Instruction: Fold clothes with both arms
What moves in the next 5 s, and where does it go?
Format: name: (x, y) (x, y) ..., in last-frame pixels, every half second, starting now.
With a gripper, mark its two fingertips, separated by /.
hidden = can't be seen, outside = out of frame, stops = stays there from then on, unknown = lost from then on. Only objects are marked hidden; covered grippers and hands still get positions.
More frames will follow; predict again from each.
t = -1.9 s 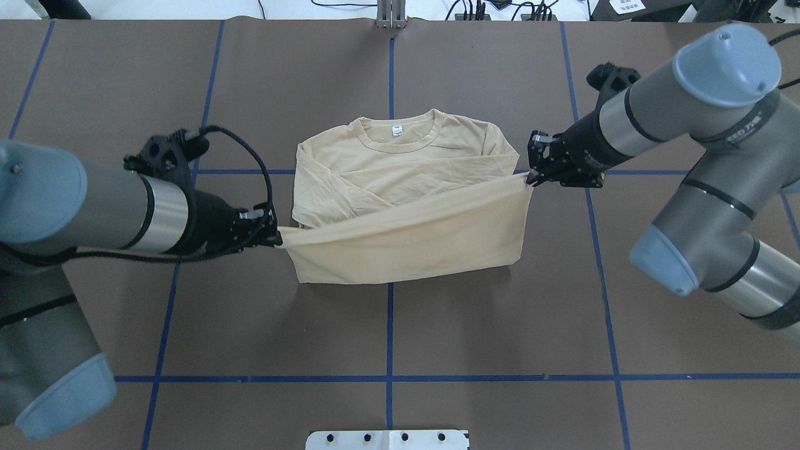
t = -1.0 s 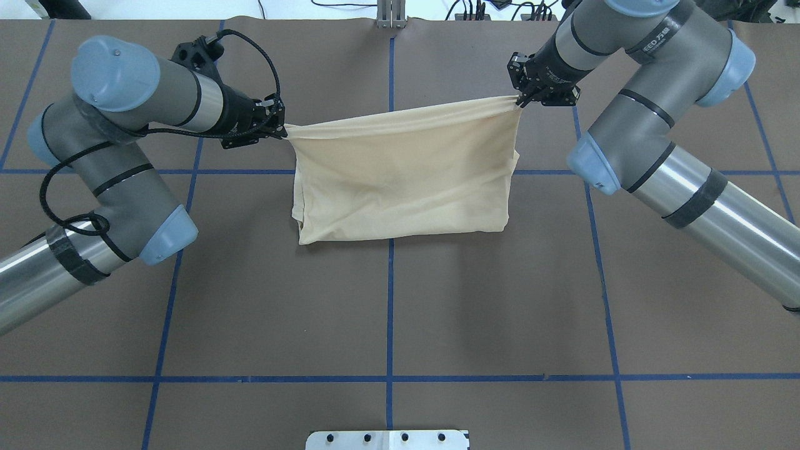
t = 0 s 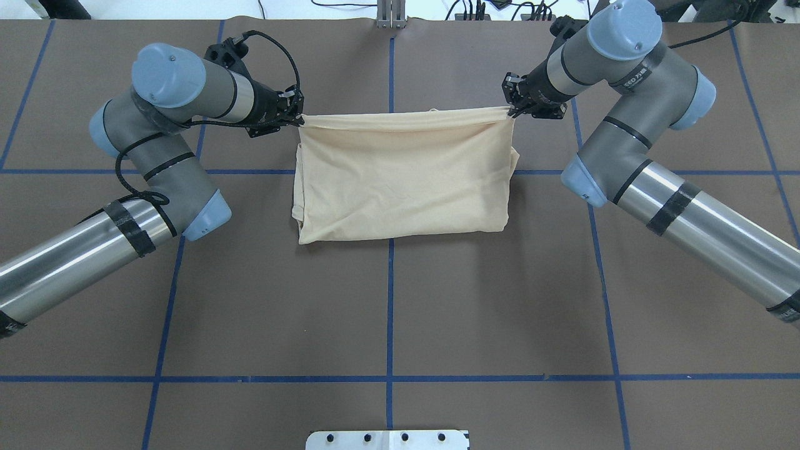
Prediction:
robot's left gripper: (300, 121)/(301, 121) (304, 115)/(305, 114) (305, 122)/(306, 121) (295, 126)/(315, 112) (262, 130)/(295, 105) (248, 135)/(282, 109) stops
robot's right gripper: (512, 112)/(513, 113) (509, 111)/(510, 111) (503, 119)/(504, 120) (497, 117)/(510, 123) (495, 107)/(533, 126) (501, 152)/(540, 172) (481, 206)/(520, 224) (481, 224)/(515, 239) (491, 231)/(501, 235) (498, 232)/(498, 232) (495, 227)/(499, 228)

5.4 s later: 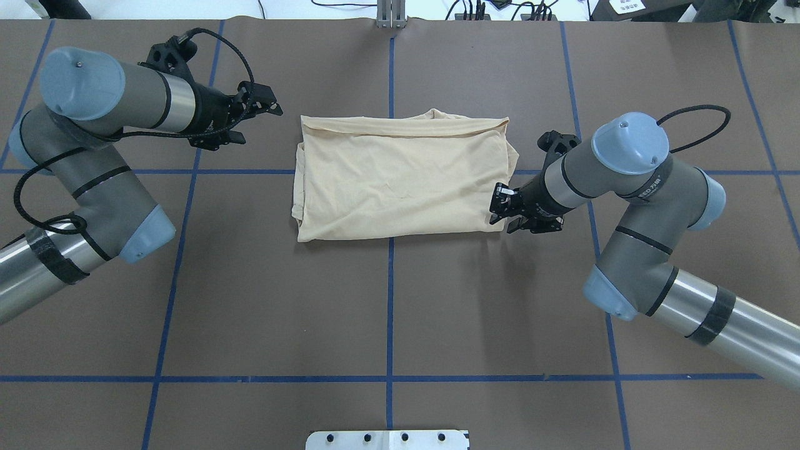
cream long-sleeved shirt: (405, 175) (405, 175) (405, 175) (405, 179) (404, 189) (400, 236) (400, 300) (400, 315) stops
robot's left gripper: (245, 138)/(279, 112) (245, 138)/(279, 112) (244, 139)/(278, 113) (244, 138)/(278, 113) (244, 138)/(278, 113) (244, 137)/(278, 112) (244, 137)/(278, 112) (249, 139)/(283, 114) (269, 178)/(303, 152) (265, 233)/(299, 207) (280, 264)/(315, 240)
robot's right gripper: (493, 214)/(517, 227) (486, 208)/(525, 227) (485, 213)/(515, 227) (496, 221)/(498, 221) (486, 238)/(488, 239) (439, 329)/(441, 330) (408, 403)/(409, 404) (393, 386)/(416, 399) (400, 285)/(445, 315) (416, 231)/(458, 260) (420, 222)/(462, 251)

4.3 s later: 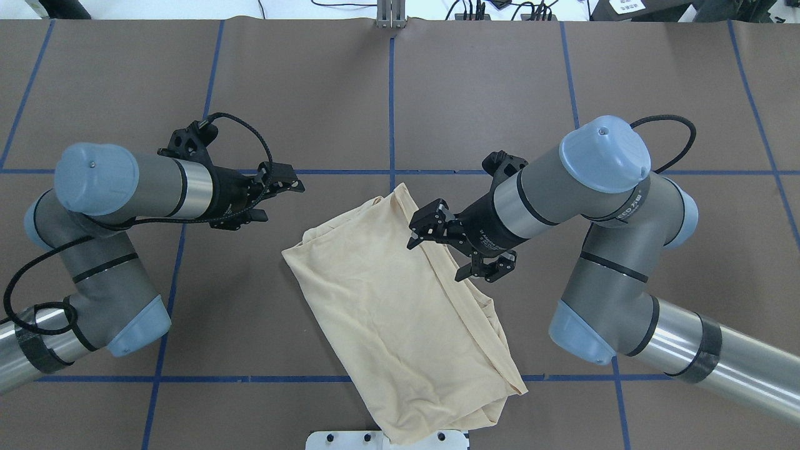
cream long-sleeved shirt: (400, 315) (400, 315) (400, 315) (400, 315) (397, 309) (394, 303) (384, 287) (366, 259) (354, 239) stops
robot's left gripper: (268, 214)/(302, 188) (271, 250)/(305, 226) (285, 269)/(320, 246) (284, 268)/(317, 246) (290, 262)/(312, 247) (295, 233)/(295, 233) (293, 195)/(293, 194) (300, 157)/(300, 157) (296, 134)/(297, 133) (286, 121)/(297, 112) (251, 139)/(282, 113)
robot's right gripper: (411, 246)/(455, 275) (418, 225)/(460, 254) (421, 219)/(463, 249) (421, 217)/(463, 247) (422, 217)/(464, 246) (424, 217)/(466, 247) (429, 217)/(470, 247) (436, 219)/(477, 248) (439, 219)/(480, 248) (436, 218)/(476, 246) (427, 233)/(468, 258)

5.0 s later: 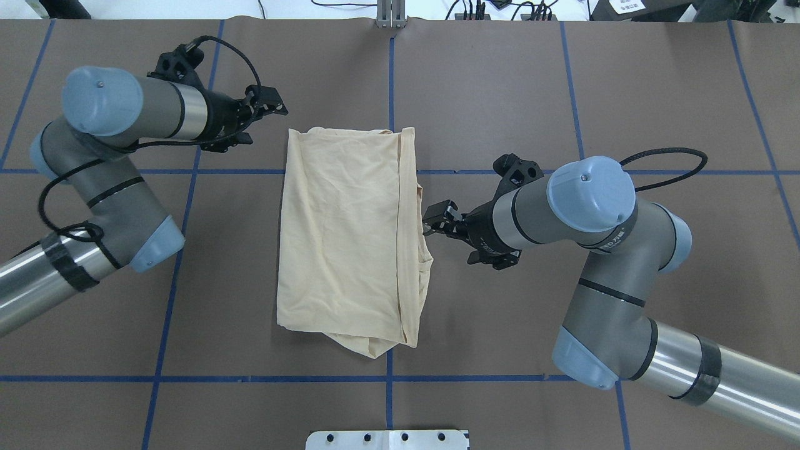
robot's left gripper: (254, 137)/(286, 110) (245, 210)/(274, 179) (266, 299)/(295, 267) (270, 320)/(299, 290) (288, 313)/(296, 304) (284, 318)/(298, 304) (282, 322)/(301, 304) (287, 328)/(306, 310) (298, 322)/(303, 318) stops
robot's right gripper: (428, 232)/(468, 257) (424, 242)/(466, 265) (422, 244)/(464, 267) (422, 243)/(464, 266) (424, 242)/(465, 265) (424, 242)/(466, 265) (425, 242)/(466, 265) (425, 242)/(467, 265) (423, 249)/(465, 271) (406, 263)/(449, 285) (387, 303)/(431, 323)

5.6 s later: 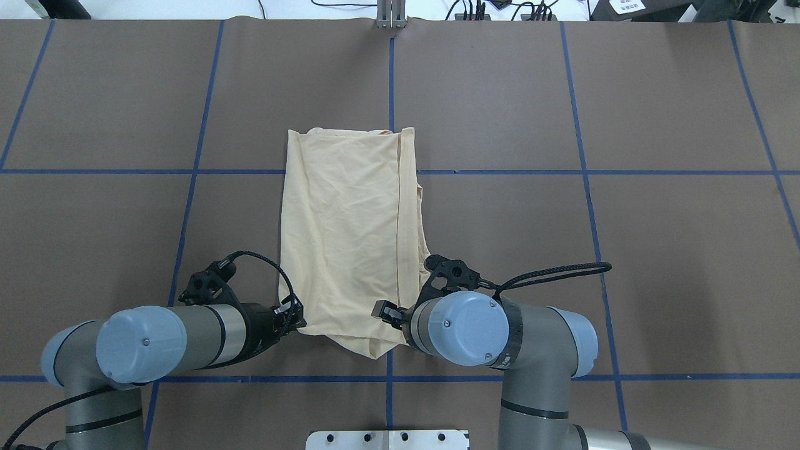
cream long-sleeved shirt: (352, 238) (352, 238) (352, 238) (352, 238) (352, 238) (352, 238) (353, 239) (356, 242) (359, 259) (360, 271) (357, 264)
robot's left gripper: (302, 321)/(302, 320) (301, 321)/(302, 320) (301, 321)/(302, 320) (301, 321)/(302, 321) (301, 322)/(302, 321) (301, 322)/(302, 321) (301, 322)/(302, 321) (303, 321)/(304, 320) (311, 341)/(312, 340) (328, 386)/(329, 385) (331, 371)/(333, 370)
robot's right gripper: (388, 317)/(432, 335) (377, 315)/(416, 332) (376, 310)/(411, 325) (386, 310)/(411, 321) (392, 312)/(412, 321) (391, 312)/(411, 321) (401, 315)/(403, 316) (402, 314)/(404, 315) (421, 326)/(424, 327) (419, 350)/(422, 351) (421, 316)/(423, 318)

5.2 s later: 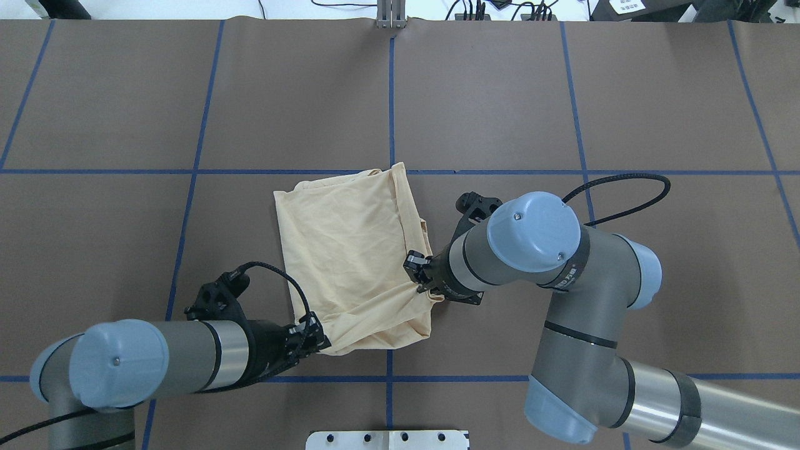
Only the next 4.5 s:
cream long-sleeved shirt: (356, 261) (357, 247) (355, 239) (352, 226) (351, 222) stops
robot's left gripper: (326, 344)/(327, 343) (306, 282)/(307, 282) (300, 232)/(301, 231) (293, 200)/(294, 199) (285, 199)/(286, 198) (283, 190)/(288, 185) (246, 172)/(278, 139) (230, 167)/(263, 133) (207, 173)/(242, 142) (199, 176)/(235, 145)
robot's right gripper: (422, 288)/(425, 290) (403, 241)/(405, 242) (378, 200)/(381, 201) (376, 185)/(379, 186) (386, 186)/(388, 188) (386, 179)/(390, 181) (360, 154)/(396, 174) (338, 192)/(373, 206) (346, 226)/(358, 227) (359, 217)/(371, 217)

